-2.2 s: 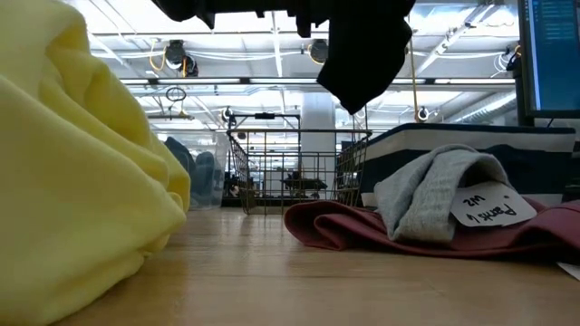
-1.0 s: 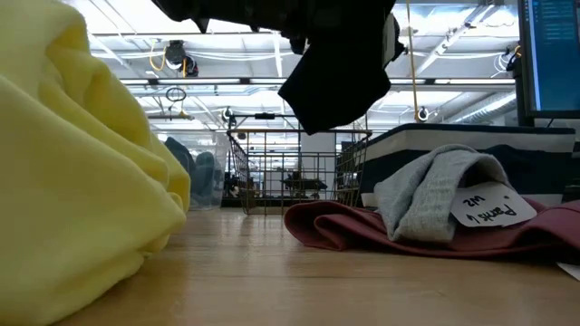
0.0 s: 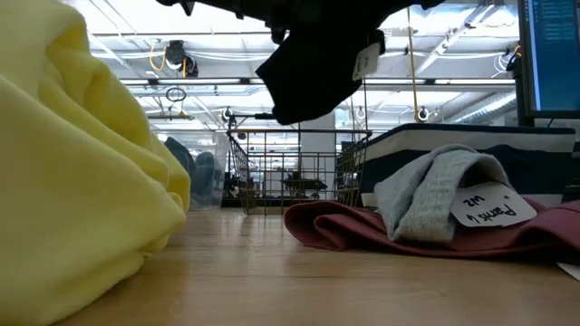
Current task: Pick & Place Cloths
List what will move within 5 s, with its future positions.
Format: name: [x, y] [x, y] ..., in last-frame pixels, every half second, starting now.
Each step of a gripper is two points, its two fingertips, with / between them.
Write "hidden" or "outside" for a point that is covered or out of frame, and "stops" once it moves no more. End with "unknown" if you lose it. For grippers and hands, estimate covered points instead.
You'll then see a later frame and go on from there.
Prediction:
black cloth: [319, 60] [314, 57] [303, 64] [290, 84] [288, 105] [294, 123] [295, 145] [296, 168] [300, 179] [304, 188] [304, 188]
robot's left gripper: [343, 23]/[343, 23] [325, 26]/[325, 26] [312, 36]/[312, 36] [299, 58]/[299, 58] [289, 79]/[289, 79] [302, 109]/[302, 109] [305, 146]/[305, 146] [299, 154]/[303, 153] [293, 152]/[310, 148] [292, 112]/[310, 104] [292, 95]/[309, 86]
robot's right gripper: outside/[391, 4] [393, 12]/[385, 14] [401, 30]/[392, 31] [418, 54]/[407, 57] [444, 42]/[422, 54] [451, 30]/[426, 48] [451, 31]/[426, 49] [466, 19]/[435, 42] [472, 38]/[436, 61] [507, 51]/[457, 72] [506, 119]/[449, 127]

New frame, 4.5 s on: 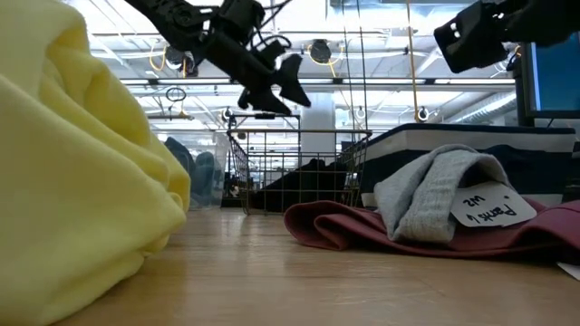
grey cloth: [444, 193] [444, 194] [444, 195] [438, 192] [432, 182] [428, 130] [405, 61] [371, 46] [337, 44] [344, 34] [325, 34]
robot's left gripper: [292, 112]/[310, 104] [292, 95]/[309, 86] [290, 99]/[308, 91] [291, 99]/[308, 91] [292, 99]/[309, 90] [302, 95]/[315, 84] [322, 77]/[325, 59] [345, 23]/outside outside outside outside
robot's right gripper: [507, 51]/[457, 72] [506, 119]/[449, 127] [465, 169]/[428, 162] [455, 186]/[428, 178] [438, 187]/[436, 186] [425, 100]/[425, 100] outside outside outside outside outside

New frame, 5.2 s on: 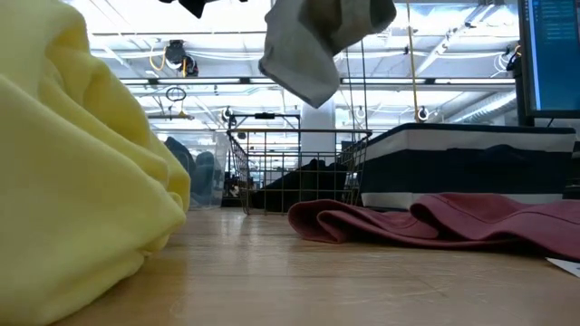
grey cloth: [320, 34] [315, 15] [322, 36] [329, 56] [318, 67] [304, 76] [294, 100] [295, 131] [297, 152] [298, 164] [299, 175]
robot's left gripper: outside outside outside [347, 32]/[347, 31] [340, 28]/[340, 28] [317, 48]/[317, 48] [296, 93]/[296, 93] [299, 120]/[299, 120] [298, 154]/[299, 154] [298, 157]/[301, 157] [292, 145]/[306, 139]
robot's right gripper: outside outside outside outside outside [489, 32]/[487, 33] [499, 47]/[498, 47] [497, 41]/[496, 41] [496, 40]/[496, 40] [513, 36]/[511, 37] [522, 46]/[499, 57]

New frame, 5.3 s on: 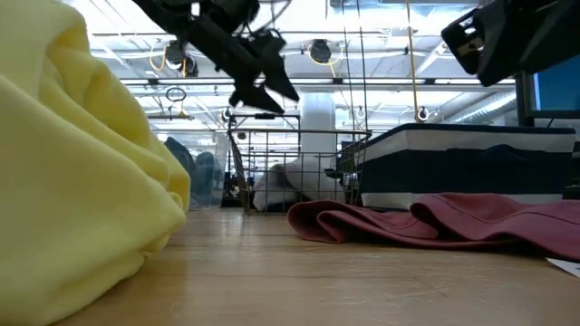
maroon cloth: [449, 225] [449, 225] [448, 226] [446, 223] [444, 217] [419, 119] [379, 30] [367, 12] [374, 14] [367, 12] [351, 8]
robot's left gripper: [285, 112]/[299, 101] [287, 61]/[297, 43] [289, 55]/[298, 33] [295, 45]/[299, 22] [298, 38]/[300, 14] [301, 26]/[300, 1] [309, 2]/outside outside outside outside outside
robot's right gripper: [522, 86]/[484, 97] [478, 166]/[442, 164] [468, 216]/[434, 206] [465, 269]/[444, 259] [456, 236]/[455, 236] [411, 55]/[411, 55] outside outside outside outside outside

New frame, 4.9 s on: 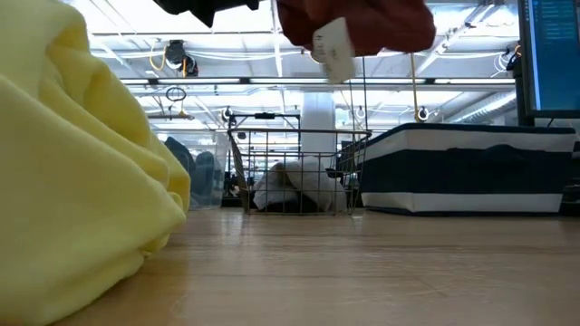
maroon cloth: [355, 5] [332, 16] [320, 38] [312, 62] [308, 78] [302, 80] [295, 94] [288, 108] [285, 134] [286, 151] [285, 153]
robot's left gripper: outside outside outside [346, 48]/[346, 48] [337, 72]/[337, 72] [323, 56]/[324, 56] [309, 47]/[310, 47] [302, 85]/[303, 84] [303, 131]/[304, 130] [302, 154]/[304, 152] [300, 153]/[310, 145]
robot's right gripper: outside outside outside outside outside outside/[462, 2] [520, 54]/[488, 69] [525, 66]/[493, 79] [526, 66]/[493, 80] [525, 63]/[492, 77] [525, 59]/[492, 74]

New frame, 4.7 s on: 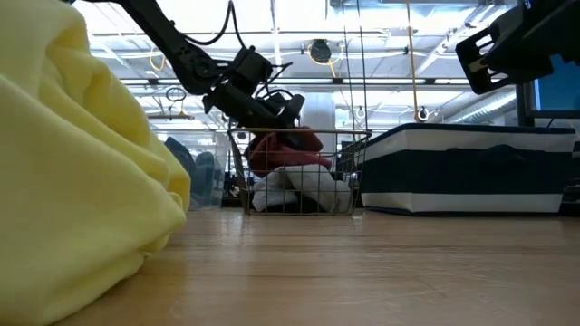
maroon cloth: [286, 152] [285, 154] [283, 157] [282, 165] stops
wire basket: [299, 170] [299, 170] [299, 170] [298, 170] [297, 170] [297, 170] [297, 170] [294, 171] [290, 172] stops
robot's left gripper: [304, 154]/[309, 151] [291, 139]/[304, 128] [294, 112]/[304, 103] [290, 159]/[300, 155] [297, 148]/[306, 142] [317, 111]/[323, 103] [310, 113]/[315, 108] [271, 158]/[275, 157] [265, 163]/[270, 165] [257, 117]/[260, 103] [160, 61]/[154, 23]
robot's right gripper: [525, 63]/[492, 77] [523, 49]/[490, 65] [521, 40]/[488, 57] [521, 40]/[488, 58] [521, 40]/[488, 58] [521, 40]/[488, 58] [521, 40]/[488, 58] [521, 33]/[488, 52] [521, 32]/[487, 51] stops

